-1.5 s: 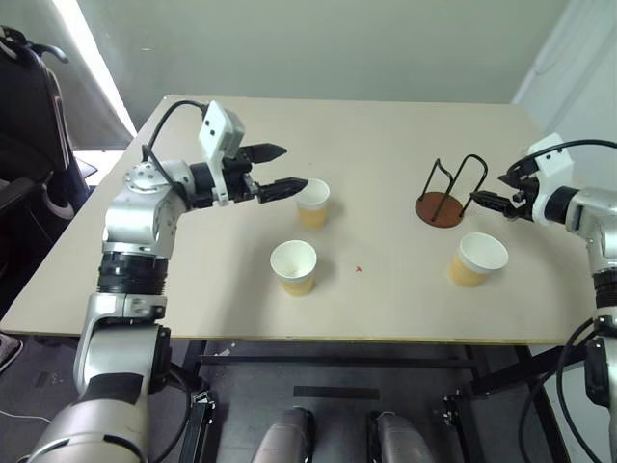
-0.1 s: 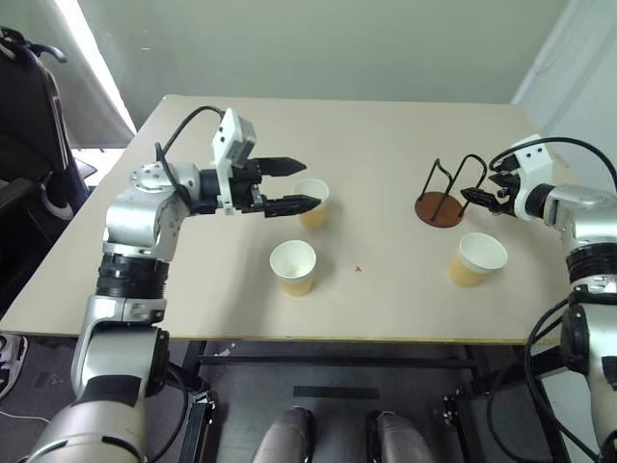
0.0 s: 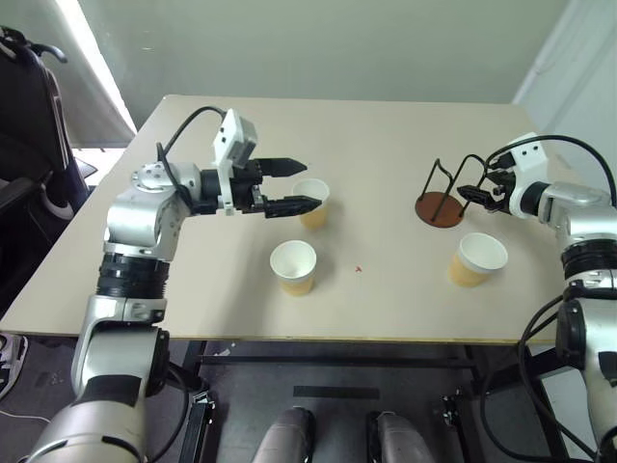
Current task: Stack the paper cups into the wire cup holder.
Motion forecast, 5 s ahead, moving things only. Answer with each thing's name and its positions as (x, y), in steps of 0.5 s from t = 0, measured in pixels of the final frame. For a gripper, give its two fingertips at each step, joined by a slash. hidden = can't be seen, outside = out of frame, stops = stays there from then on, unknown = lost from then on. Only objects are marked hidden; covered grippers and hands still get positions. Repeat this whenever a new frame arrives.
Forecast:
wire cup holder with wooden base: (447, 195) (440, 189) (432, 183) (410, 204) (386, 228) (374, 250) (371, 257) stops
left gripper: (308, 167)/(322, 202) (315, 178)/(323, 217) (322, 190)/(325, 232) (314, 199)/(313, 244) (300, 215)/(294, 262) (302, 223)/(296, 271) (306, 227)/(299, 276) (307, 227)/(300, 276) (286, 205)/(284, 251) (279, 194)/(278, 240) (279, 193)/(278, 239)
right gripper: (483, 175)/(456, 189) (471, 170)/(456, 179) (458, 165)/(455, 170) (434, 183)/(433, 186) (411, 202)/(410, 206) (396, 221)/(394, 225) (396, 217)/(387, 236) (415, 200)/(400, 230) (459, 189)/(443, 226) (477, 226)/(469, 267) (478, 244)/(473, 286)

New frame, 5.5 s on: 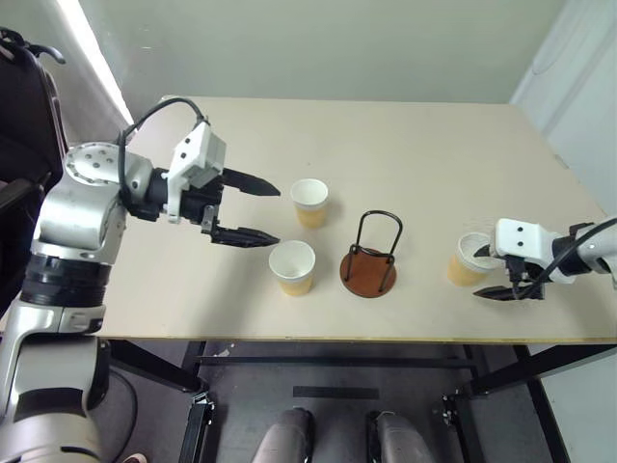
white and tan paper cup: (477, 259) (477, 259) (464, 205) (409, 192) (387, 219) (379, 239) (372, 255) stops
left gripper: (281, 194)/(281, 240) (281, 190)/(281, 236) (280, 189)/(280, 235) (283, 193)/(281, 240) (283, 194)/(281, 240) (283, 193)/(281, 240) (283, 192)/(281, 239) (278, 226)/(267, 275) (275, 243)/(261, 291) (273, 247)/(256, 293) (272, 252)/(253, 295)
right gripper: (473, 255)/(472, 293) (474, 264)/(470, 273) (468, 210)/(461, 221) (420, 199)/(413, 211) (396, 225)/(389, 236) (387, 211)/(386, 242) (384, 179)/(381, 228) (378, 170)/(373, 220) (373, 185)/(367, 235) (369, 206)/(364, 258) (365, 224)/(361, 275)

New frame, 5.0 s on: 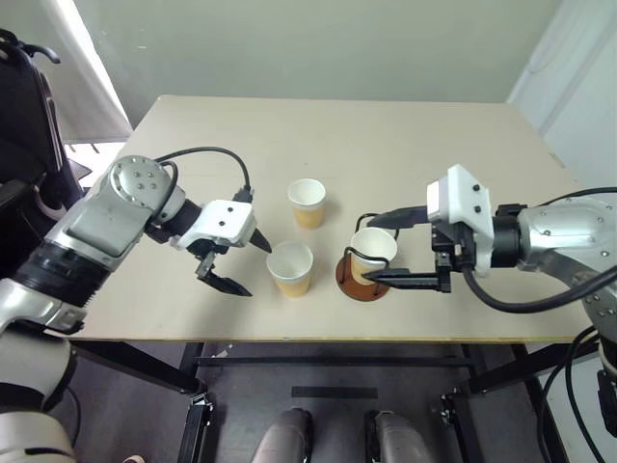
white and tan paper cup: (293, 267) (288, 264) (288, 258) (290, 247) (292, 237) (321, 182) (349, 171) (374, 177) (377, 192) (380, 207) (379, 217)
left gripper: (272, 252)/(253, 295) (278, 258)/(257, 300) (282, 257)/(264, 292) (283, 249)/(274, 271) (284, 242)/(283, 249) (315, 185)/(316, 192) (341, 173)/(343, 181) (363, 177)/(366, 186) (365, 191)/(366, 200) (369, 206)/(370, 215) (369, 216)/(369, 224)
right gripper: (365, 224)/(361, 275) (365, 224)/(360, 274) (366, 224)/(360, 274) (367, 223)/(362, 272) (369, 223)/(363, 271) (395, 215)/(387, 259) (410, 218)/(400, 259) (428, 217)/(417, 259) (459, 203)/(448, 245) (471, 195)/(457, 238) (473, 196)/(459, 239)

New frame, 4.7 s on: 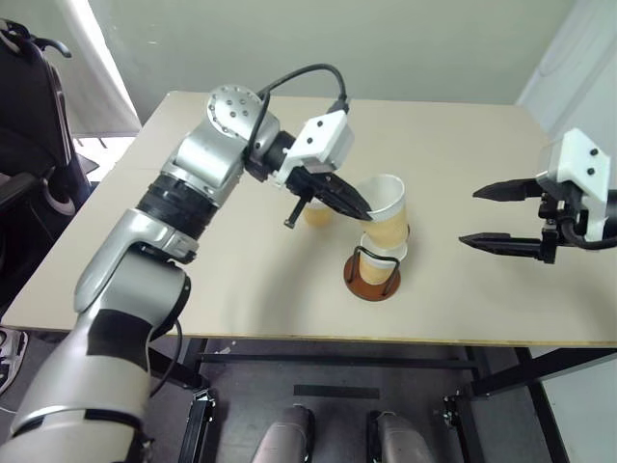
white and tan paper cup: (382, 211) (377, 220) (377, 232) (382, 245) stops
white and tan paper cup: (317, 202) (317, 202) (317, 202) (317, 202) (317, 202) (317, 202) (317, 202) (317, 202) (316, 201) (313, 200) (320, 185)
left gripper: (372, 210)/(372, 219) (367, 220)/(367, 228) (367, 223)/(363, 236) (370, 208)/(360, 236) (354, 166)/(346, 214) (311, 154)/(308, 200) (307, 164)/(303, 207) (308, 172)/(302, 213) (309, 182)/(302, 216) (304, 193)/(301, 209) (311, 188)/(310, 194)
right gripper: (472, 195)/(458, 238) (474, 196)/(459, 239) (474, 197)/(460, 241) (473, 196)/(458, 239) (469, 186)/(454, 231) (455, 182)/(444, 228) (451, 182)/(445, 231) (459, 184)/(456, 232) (462, 185)/(458, 233) (464, 187)/(459, 234) (462, 192)/(457, 238)

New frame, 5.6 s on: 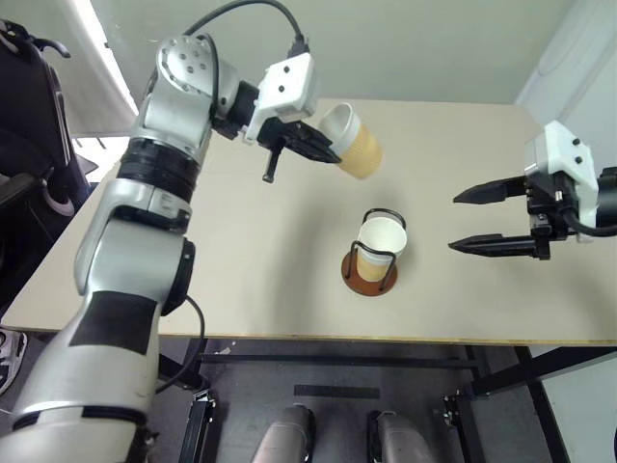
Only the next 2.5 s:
white and tan paper cup: (349, 141) (369, 172) (376, 199) (377, 208) (381, 215) (388, 230)
left gripper: (338, 154)/(341, 161) (355, 182)/(357, 189) (362, 205)/(362, 214) (364, 213)/(364, 222) (369, 221)/(368, 229) (388, 204)/(368, 234)

